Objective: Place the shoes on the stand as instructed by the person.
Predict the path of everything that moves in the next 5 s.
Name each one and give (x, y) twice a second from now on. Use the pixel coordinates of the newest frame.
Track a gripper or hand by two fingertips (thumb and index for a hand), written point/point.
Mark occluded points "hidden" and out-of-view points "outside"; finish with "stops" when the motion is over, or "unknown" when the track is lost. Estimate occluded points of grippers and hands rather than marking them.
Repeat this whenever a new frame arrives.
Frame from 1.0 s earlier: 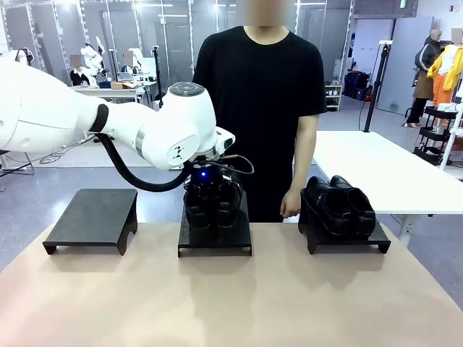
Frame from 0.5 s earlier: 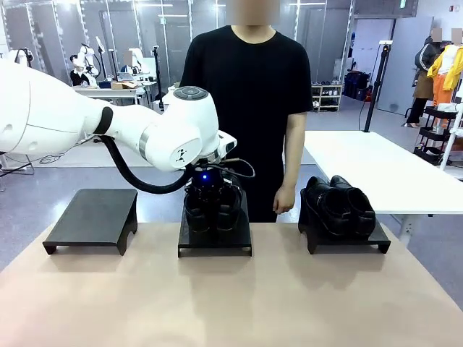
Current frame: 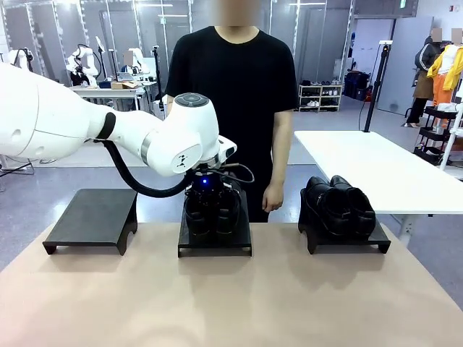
human hand on the left: outside outside outside outside outside (183, 200)/(180, 205) (190, 203)/(187, 208) (196, 204)/(193, 209) (202, 204)/(199, 209) (208, 204)/(205, 209) (214, 205)/(211, 210)
human hand on the right: (263, 208)/(266, 212) (259, 209)/(263, 213) (258, 210)/(262, 213) (261, 209)/(264, 213) (263, 208)/(267, 212) (265, 208)/(269, 213) (268, 210)/(272, 214) (276, 211)/(279, 216) (281, 212)/(285, 217) (286, 213)/(289, 218) (291, 214)/(294, 219)
robot's left gripper: (214, 209)/(211, 209) (214, 210)/(211, 211) (213, 212)/(210, 212) (221, 212)/(204, 212) (224, 211)/(203, 211) (228, 205)/(199, 206) (227, 205)/(199, 206) (228, 205)/(199, 206) (228, 205)/(199, 206) (224, 192)/(194, 193) (183, 184)/(153, 189)

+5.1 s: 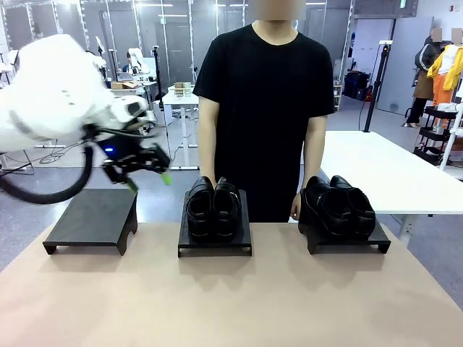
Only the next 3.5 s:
human hand on the left: (215, 205)/(212, 210) (203, 205)/(201, 210) (192, 206)/(189, 211) (184, 208)/(182, 213) (182, 212)/(180, 217) (181, 214)/(180, 218) stops
human hand on the right: (292, 214)/(294, 219) (282, 214)/(285, 219) (271, 214)/(275, 218) (264, 214)/(268, 218) stops
robot's left gripper: (169, 184)/(139, 190) (92, 179)/(69, 198) (2, 196)/outside outside outside stops

